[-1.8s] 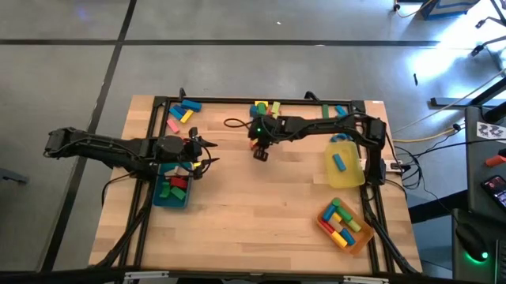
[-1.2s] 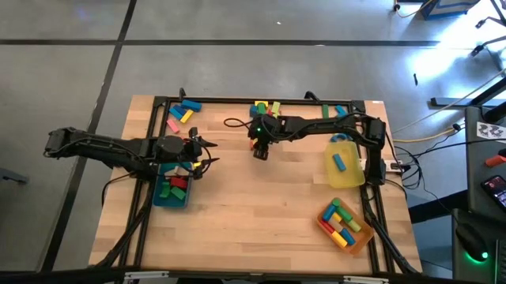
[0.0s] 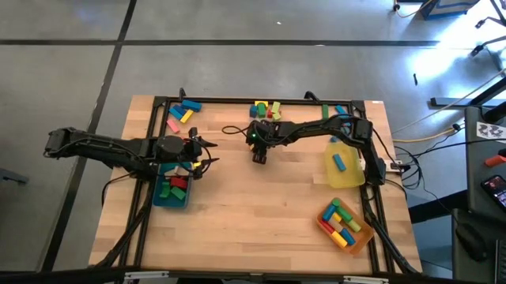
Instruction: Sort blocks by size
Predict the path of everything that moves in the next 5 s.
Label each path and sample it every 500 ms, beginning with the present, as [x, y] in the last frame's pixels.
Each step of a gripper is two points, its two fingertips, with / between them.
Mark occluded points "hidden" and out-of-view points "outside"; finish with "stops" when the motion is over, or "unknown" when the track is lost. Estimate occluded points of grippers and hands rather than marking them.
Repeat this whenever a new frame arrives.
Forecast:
orange-red block: hidden hidden hidden hidden [206, 163] [195, 164] [184, 167] [180, 170] stops
robot's left gripper: [217, 147]/[219, 158] [217, 146]/[219, 158] [215, 147]/[216, 159] [205, 143]/[207, 155] [198, 138]/[200, 151] stops
robot's right gripper: [255, 148]/[257, 141] [255, 146]/[256, 143] [242, 149]/[242, 147] [229, 153]/[229, 150] [208, 161]/[208, 158] [193, 164]/[193, 161] [179, 166]/[179, 162] [178, 165]/[179, 162] [178, 166]/[180, 159] [178, 168]/[180, 158] [181, 166]/[182, 156]

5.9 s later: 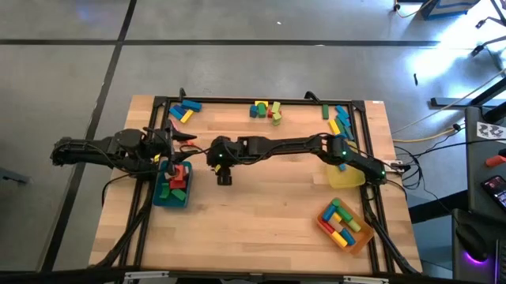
light green arch block: [276, 118] [276, 118] hidden hidden hidden hidden hidden hidden hidden [233, 141] [225, 148]
robot's left gripper: [197, 138]/[198, 150] [197, 138]/[198, 151] [197, 138]/[198, 150] [197, 138]/[198, 150] [197, 138]/[198, 150] [197, 138]/[198, 150] [199, 139]/[200, 151] [198, 138]/[200, 151] [201, 137]/[202, 149] [210, 140]/[211, 152] [212, 141]/[214, 153]
robot's right gripper: [212, 170]/[213, 161] [237, 153]/[239, 144] [261, 128]/[267, 122] [267, 121]/[274, 116] [271, 117]/[281, 110] [271, 119]/[281, 112] [274, 119]/[279, 115] [269, 124]/[274, 120] [251, 135]/[254, 129] [228, 142]/[230, 135] [222, 155]/[222, 147]

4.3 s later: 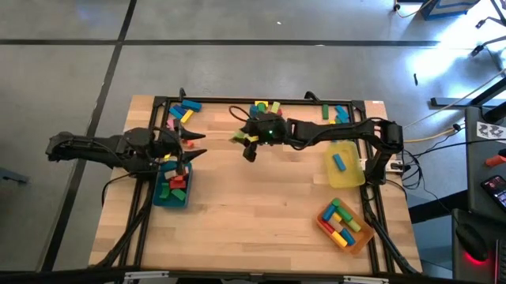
light green arch block: [239, 137] [225, 147] [224, 150] [220, 153] [219, 153] [218, 152] [210, 151] [201, 149] hidden hidden hidden
robot's left gripper: [206, 137]/[207, 150] [212, 141]/[213, 153] [214, 145]/[215, 157] [216, 146]/[216, 158] [219, 148]/[219, 160] [219, 150]/[219, 157] [214, 150]/[215, 157] [202, 145]/[204, 151] [174, 164]/[178, 168] [170, 176]/[173, 181] [170, 182]/[172, 187]
robot's right gripper: [235, 139]/[237, 132] [224, 149]/[225, 141] [221, 156]/[222, 147] [219, 157]/[219, 149] [218, 158]/[218, 149] [218, 161]/[218, 149] [240, 163]/[240, 146] [248, 146]/[248, 130] [250, 136]/[250, 121] [252, 132]/[256, 118] [259, 131]/[265, 118]

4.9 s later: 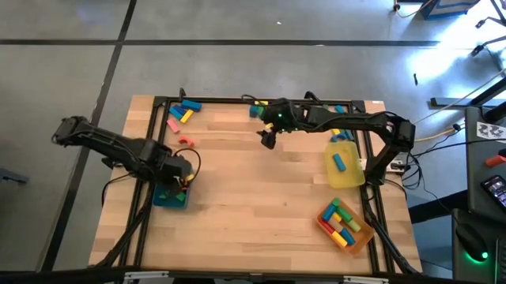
robot's left gripper: [170, 181]/[172, 187] [170, 183]/[172, 188] [171, 178]/[175, 186] [181, 161]/[186, 171] [185, 140]/[192, 150] [194, 135]/[201, 145] [206, 143]/[212, 153] stops
robot's right gripper: [257, 132]/[263, 120] [258, 130]/[265, 118] [258, 130]/[265, 118] [258, 130]/[265, 118] [258, 130]/[265, 118] [258, 130]/[264, 118] [251, 116]/[260, 107] [250, 109]/[258, 100] [250, 114]/[257, 105] [250, 117]/[255, 109] [248, 116]/[251, 111]

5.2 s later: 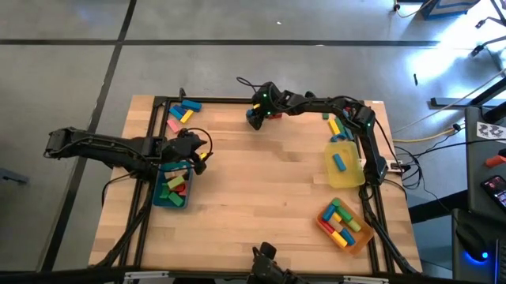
blue block: [250, 114] [249, 115] [246, 120] [234, 130] [213, 151] [193, 166] [186, 167] [183, 170] stops
robot's left gripper: [207, 143]/[213, 153] [207, 143]/[213, 153] [208, 143]/[214, 152] [205, 139]/[210, 149] [201, 130]/[207, 140] [201, 128]/[206, 138] [201, 128]/[206, 138] [201, 128]/[206, 138] [198, 126]/[203, 137] [197, 129]/[202, 139] [196, 136]/[201, 145]
robot's right gripper: [248, 117]/[251, 112] [248, 117]/[251, 113] [245, 121]/[247, 117] [231, 133]/[233, 128] [213, 155]/[213, 149] [195, 171]/[194, 163] [180, 168]/[181, 161] [182, 176]/[182, 162] [195, 179]/[194, 165] [205, 176]/[203, 161] [225, 169]/[224, 155]

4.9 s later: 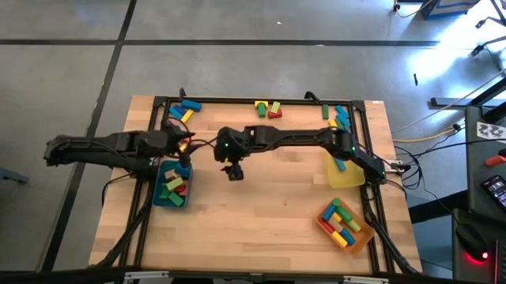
dark green block: [262, 110] [262, 110] [262, 110] [262, 110] [262, 110] [261, 111] [260, 111] [259, 111] [258, 112] [254, 115] [250, 118]
robot's right gripper: [222, 170]/[220, 157] [239, 156]/[239, 142] [262, 126]/[268, 114] [259, 112]/[268, 104] [257, 108]/[267, 103] [257, 111]/[266, 107] [257, 118]/[266, 113] [257, 120]/[266, 114] [260, 118]/[264, 115] [258, 120]/[262, 116] [246, 134]/[249, 129]

